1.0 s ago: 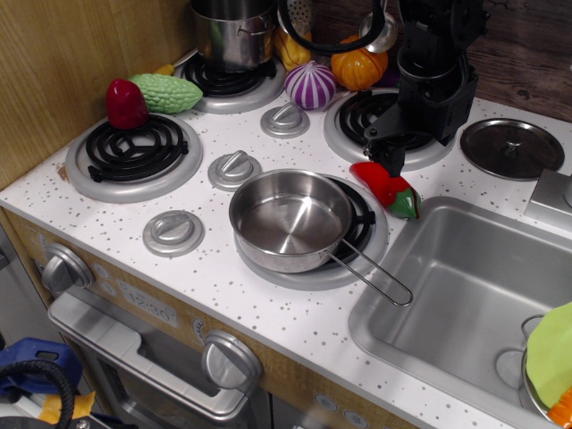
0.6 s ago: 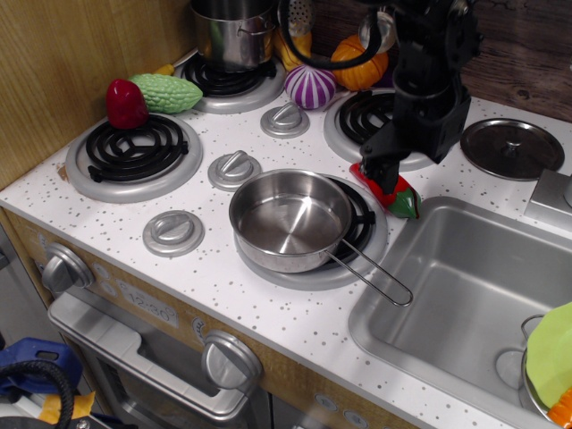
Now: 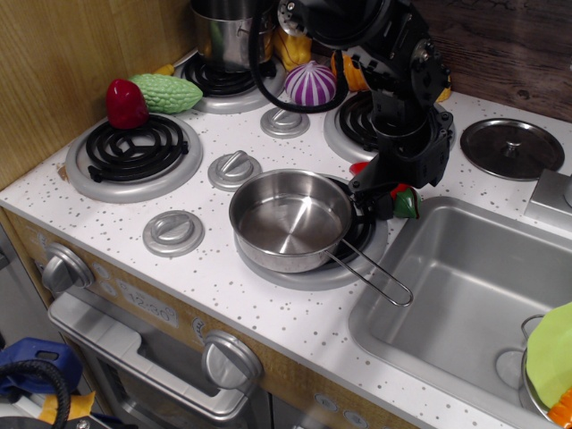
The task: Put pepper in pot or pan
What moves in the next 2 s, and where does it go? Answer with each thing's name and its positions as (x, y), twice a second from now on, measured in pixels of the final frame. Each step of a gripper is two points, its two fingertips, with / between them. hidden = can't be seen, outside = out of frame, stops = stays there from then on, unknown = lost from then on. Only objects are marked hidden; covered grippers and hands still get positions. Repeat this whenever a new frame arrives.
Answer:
red chili pepper with green stem: (387, 189) (388, 184) (391, 160) (342, 118) (288, 133)
black robot gripper: (383, 217)/(424, 184) (389, 208)/(409, 183) (393, 181)/(409, 159) (347, 141)/(365, 119) (293, 159)/(312, 137)

